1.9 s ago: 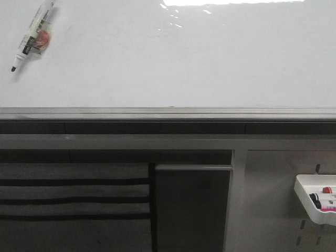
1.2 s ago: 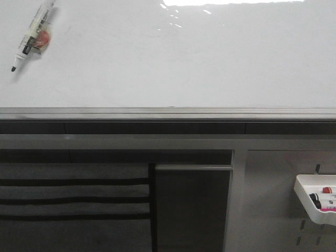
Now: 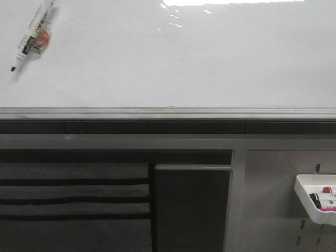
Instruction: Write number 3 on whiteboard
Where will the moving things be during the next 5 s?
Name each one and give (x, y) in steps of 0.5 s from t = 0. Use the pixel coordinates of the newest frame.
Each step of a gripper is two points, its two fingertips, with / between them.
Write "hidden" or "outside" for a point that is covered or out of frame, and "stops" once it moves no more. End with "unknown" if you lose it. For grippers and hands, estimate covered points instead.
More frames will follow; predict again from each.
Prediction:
black marker with taped red magnet: (35, 33) (35, 33) (35, 33) (35, 33) (35, 33) (35, 33) (35, 33) (38, 32) (27, 30) (40, 2) (59, 1)
left gripper: outside outside outside outside outside (15, 57)/(8, 40) (35, 64)/(21, 36) (36, 62)/(21, 39) (20, 58)/(10, 42) (18, 27)/(20, 8) (24, 24)/(42, 10)

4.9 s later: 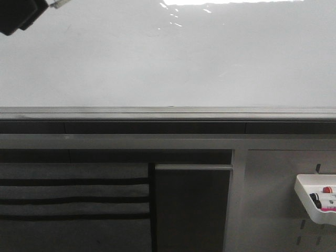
black marker with taped red magnet: (59, 1) (58, 1) (58, 2) (72, 2) (146, 1) (224, 1) (254, 7) (235, 12) (216, 18) (192, 28) (168, 38)
left gripper: (24, 24)/(42, 9) (23, 24)/(41, 12) (22, 25)/(39, 15) (22, 25)/(38, 17) outside outside outside outside outside outside outside
right gripper: outside outside outside outside outside outside outside outside (217, 9)/(230, 14) (192, 19)/(208, 24) (168, 29)/(185, 34)

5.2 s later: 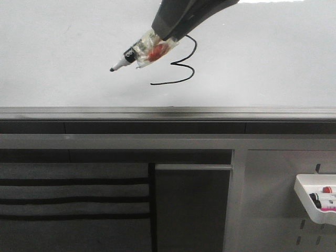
black marker with taped red magnet: (159, 41) (169, 9) (179, 4) (160, 4) (160, 3) (160, 2) (126, 4) (70, 8) (26, 13) (28, 21) (31, 31)
left gripper: outside outside outside outside (105, 19)/(119, 2) (122, 27)/(132, 9) (104, 32)/(113, 12) (63, 35)/(72, 12) (31, 39)/(40, 15) (33, 48)/(43, 27) (35, 60)/(48, 41)
right gripper: (158, 33)/(176, 38) (180, 0)/(196, 5) outside outside outside outside outside outside outside outside outside

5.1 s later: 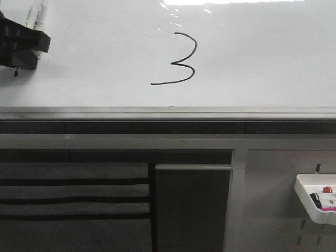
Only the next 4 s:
left gripper: (36, 63)/(49, 44) (44, 65)/(49, 47) outside outside outside outside outside outside outside

